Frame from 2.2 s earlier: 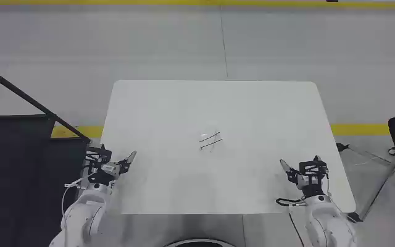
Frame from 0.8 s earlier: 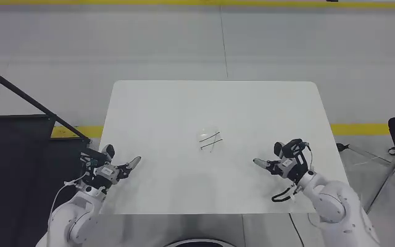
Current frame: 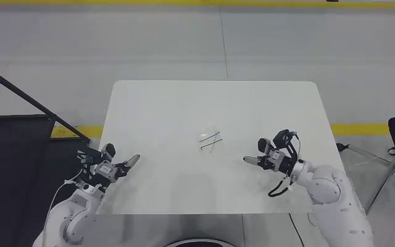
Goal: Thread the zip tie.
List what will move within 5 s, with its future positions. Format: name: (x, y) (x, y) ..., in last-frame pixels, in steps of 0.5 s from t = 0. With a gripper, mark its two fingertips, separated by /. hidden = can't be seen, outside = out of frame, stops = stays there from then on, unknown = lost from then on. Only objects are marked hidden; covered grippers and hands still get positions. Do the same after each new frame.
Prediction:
robot's left gripper: (109, 145)/(140, 157) (109, 144)/(137, 154) (111, 144)/(138, 154) (111, 144)/(138, 154) (111, 144)/(138, 154) (111, 144)/(138, 154) (111, 144)/(138, 154) (111, 144)/(138, 154) (111, 144)/(138, 154) (109, 138)/(134, 159) (132, 138)/(149, 170)
robot's right gripper: (244, 160)/(260, 142) (241, 146)/(246, 136) (234, 144)/(242, 136) (223, 139)/(235, 138) (221, 139)/(227, 139) (220, 138)/(226, 138) (219, 138)/(223, 138) (220, 138)/(221, 138) (222, 134)/(222, 134) (222, 141)/(223, 141) (217, 150)/(217, 150)

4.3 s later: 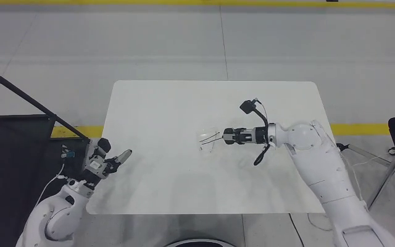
black zip tie: (214, 140) (211, 148) (209, 156) (200, 161) (196, 161) (193, 162) (189, 165) (188, 167) (186, 167) (185, 162) (179, 148)
robot's left gripper: (104, 140)/(132, 152) (131, 138)/(148, 170) (132, 138)/(149, 170) (163, 137)/(171, 172) (167, 138)/(174, 173) (182, 140)/(186, 174) (192, 150)/(193, 167) (194, 153)/(194, 165) (195, 159)/(195, 161) (192, 155)/(192, 155) (184, 139)/(184, 139)
robot's right gripper: (222, 136)/(222, 136) (218, 150)/(218, 150) (217, 150)/(217, 150) (207, 155)/(207, 155) (202, 155)/(202, 155) (196, 157)/(196, 156) (194, 158)/(194, 158) (193, 158)/(193, 158) (192, 156)/(192, 156) (191, 156)/(194, 149) (196, 153)/(208, 132)

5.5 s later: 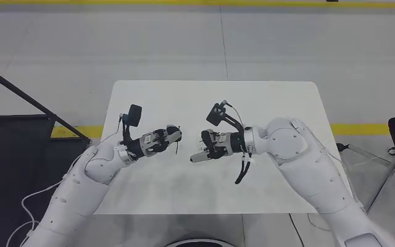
robot's right gripper: (192, 160)/(204, 137) (182, 159)/(191, 142) (179, 151)/(184, 143) (181, 146)/(181, 146) (180, 148)/(183, 143) (179, 149)/(181, 145) stops

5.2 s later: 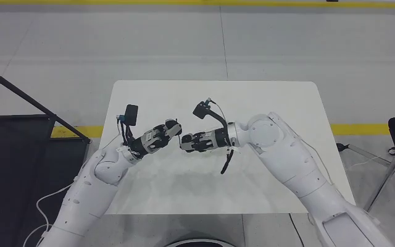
robot's left gripper: (181, 124)/(181, 124) (173, 121)/(173, 121) (173, 120)/(173, 120) (176, 120)/(176, 120) (175, 120)/(176, 120) (175, 120)/(176, 120) (175, 120)/(176, 120) (173, 118)/(174, 118) (181, 125)/(181, 126) (181, 126)/(182, 126) (188, 127)/(188, 127)
robot's right gripper: (180, 147)/(182, 144) (200, 144)/(219, 133) (207, 146)/(228, 136) (207, 138)/(235, 130) (213, 134)/(226, 131) (214, 132)/(224, 130) (217, 131)/(218, 131) (217, 126)/(217, 126) (224, 136)/(224, 136) (227, 141)/(227, 141) (217, 139)/(217, 139)

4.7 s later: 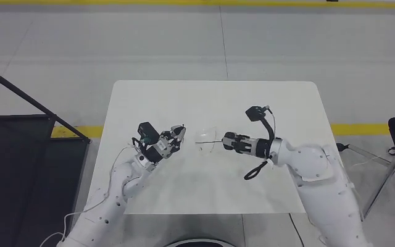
black zip tie: (209, 142) (201, 141) (202, 140) (203, 138) (203, 137) stops
robot's right gripper: (222, 139)/(222, 139) (215, 138)/(215, 138) (215, 137)/(215, 137) (216, 135)/(217, 135) stops

